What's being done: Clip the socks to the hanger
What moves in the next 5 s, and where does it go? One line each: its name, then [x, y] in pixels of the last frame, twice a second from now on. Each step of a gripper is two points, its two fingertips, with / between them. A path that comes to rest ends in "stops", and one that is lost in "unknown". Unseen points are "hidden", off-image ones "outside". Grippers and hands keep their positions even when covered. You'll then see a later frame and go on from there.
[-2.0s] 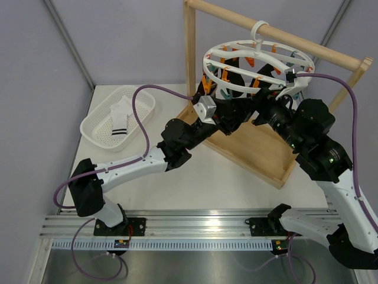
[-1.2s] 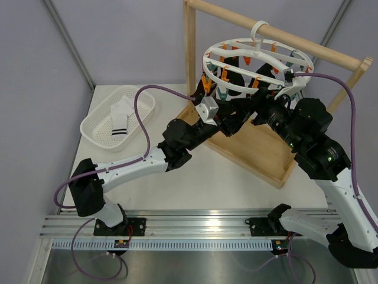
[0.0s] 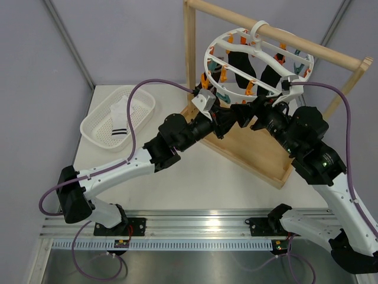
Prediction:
robot's left gripper: [239, 112]/[242, 114] [239, 112]/[242, 114] [240, 111]/[242, 113] [240, 111]/[242, 113] [239, 111]/[242, 113] [239, 112]/[242, 114] [236, 115]/[244, 123] [214, 114]/[230, 126] [184, 113]/[203, 118] [132, 118]/[153, 113] [113, 122]/[129, 116]
robot's right gripper: [233, 105]/[248, 103] [230, 105]/[244, 103] [232, 104]/[244, 102] [235, 101]/[245, 101] [235, 101]/[247, 101] [236, 102]/[244, 102] [239, 98]/[246, 99] [241, 100]/[247, 102] stops

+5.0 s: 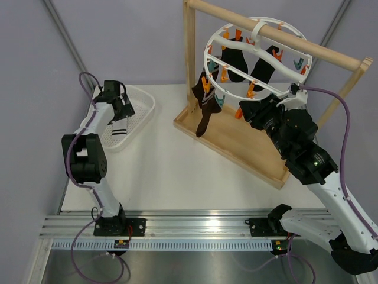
white sock with black stripes: [121, 116] [121, 116] [121, 119] [116, 106] [117, 106] [123, 116] [127, 126] [125, 128] [125, 128] [124, 127] [123, 123]
white sock with black stripes: [122, 115] [122, 115] [121, 119] [114, 109] [116, 110] [124, 118] [130, 124] stops
robot's left gripper: [113, 122]/[129, 116] [117, 131]/[130, 127] [121, 130]/[121, 130] [99, 85]/[100, 84] [129, 125]/[129, 125] [113, 99]/[114, 99] [110, 106]/[115, 105] [116, 116]/[124, 114] [122, 125]/[128, 123] [125, 129]/[126, 129] [121, 122]/[121, 122]

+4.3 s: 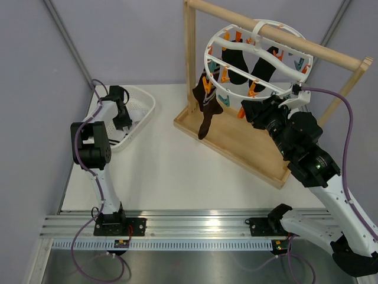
white sock with black stripes: [125, 128] [123, 124] [122, 121] [137, 133] [151, 171] [158, 190] [166, 186] [182, 173] [185, 169] stops
robot's left gripper: [123, 130]/[128, 128] [124, 128]/[125, 128] [107, 96]/[107, 96] [147, 130]/[147, 130] [164, 164]/[171, 166] [149, 171]/[165, 170] [163, 183]/[169, 183] [173, 160]/[189, 161] [158, 185]/[171, 178] [169, 182]/[176, 174] [171, 181]/[174, 178]

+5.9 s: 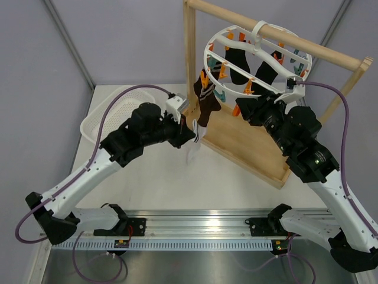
white round clip hanger: [258, 62] [257, 62] [255, 62] [251, 62] stops
white sock with black stripes: [196, 141] [214, 140] [227, 142] [228, 143] [227, 143] [230, 145] [231, 144] [227, 141] [225, 139] [222, 138] [226, 140]
robot's left gripper: [195, 135]/[195, 135] [211, 128]/[211, 129] [217, 133]/[217, 133] [218, 124]/[218, 125] [220, 124]/[220, 124] [220, 125]/[220, 125] [221, 120]/[221, 120] [220, 116]/[220, 116] [221, 118]/[221, 118] [224, 115]/[224, 115] [220, 119]/[220, 119]
robot's right gripper: [239, 99]/[244, 100] [237, 98]/[241, 98] [233, 98]/[238, 98] [228, 100]/[232, 99] [228, 101]/[233, 99] [228, 103]/[233, 101] [227, 103]/[232, 101] [227, 103]/[232, 101] [227, 103]/[232, 101] [226, 103]/[231, 101] [232, 102]/[236, 100]

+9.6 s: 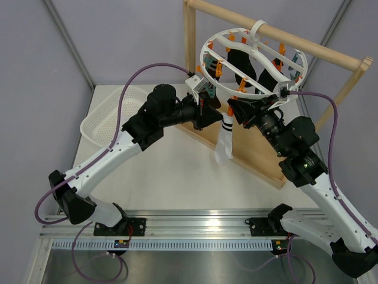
white sock with black stripes: [224, 139] [224, 136] [224, 130] [228, 133] [230, 124] [226, 122] [227, 122] [223, 123] [211, 112] [206, 110] [210, 113]
robot's left gripper: [223, 116]/[223, 116] [224, 114]/[224, 115] [226, 110]/[226, 110] [226, 109]/[227, 109] [219, 104]/[230, 113] [154, 109]/[175, 111] [131, 132]/[152, 133] [128, 132]/[149, 133] stops
robot's right gripper: [230, 99]/[235, 98] [230, 99]/[235, 98] [231, 100]/[235, 98] [229, 102]/[238, 99] [229, 111]/[245, 106] [252, 112]/[273, 111] [258, 103]/[284, 102] [248, 101]/[267, 98] [224, 103]/[237, 100] [218, 102]/[233, 99] [241, 104]/[258, 103]

